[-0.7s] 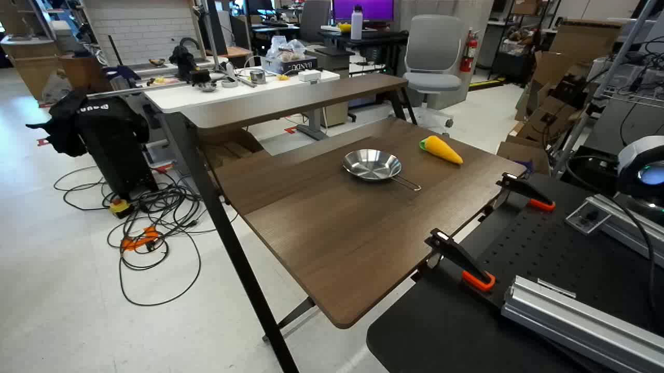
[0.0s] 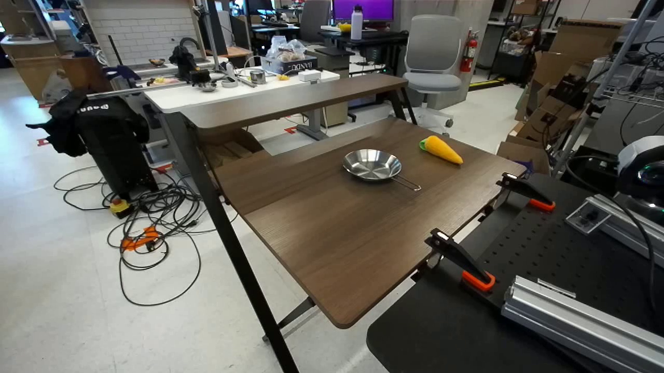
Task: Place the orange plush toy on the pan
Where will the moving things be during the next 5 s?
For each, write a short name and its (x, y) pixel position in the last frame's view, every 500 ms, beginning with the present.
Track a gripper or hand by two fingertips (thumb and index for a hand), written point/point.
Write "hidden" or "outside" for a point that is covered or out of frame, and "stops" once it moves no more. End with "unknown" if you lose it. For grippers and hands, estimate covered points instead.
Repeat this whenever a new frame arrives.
human hand: outside outside outside (593, 76)/(579, 80) (574, 85)/(558, 89) (566, 96)/(551, 99) (562, 107)/(548, 109) (560, 116)/(548, 118) (561, 123)/(549, 126) (570, 118)/(558, 121) (583, 109)/(570, 112)
gripper: outside (555, 24)/(526, 26) (535, 68)/(504, 73) (522, 87)/(491, 93) (500, 95)/(470, 102) (477, 106)/(451, 115) (459, 117)/(434, 128) (448, 126)/(424, 137) (447, 136)/(424, 147) (447, 144)/(427, 154) (439, 151)/(432, 155)

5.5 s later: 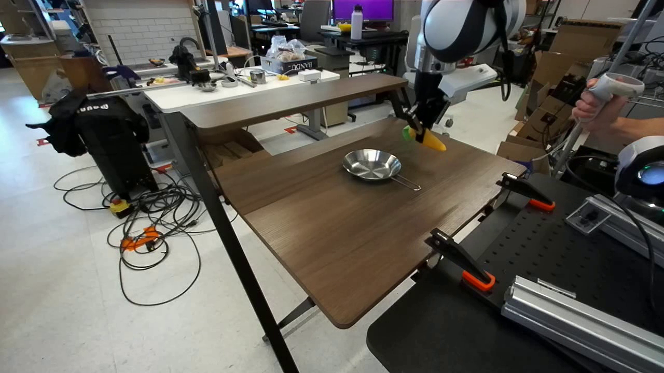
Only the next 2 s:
orange plush carrot toy: (424, 138) (400, 125) (388, 135) (384, 147) (378, 164)
human hand: (602, 80)/(588, 83) (594, 87)/(580, 91) (583, 98)/(569, 102) (582, 103)/(568, 106) (596, 93)/(581, 96)
gripper: (424, 139)/(421, 141) (399, 125)/(395, 127) (386, 135)/(383, 137) (387, 143)/(378, 149) (395, 140)/(374, 152)

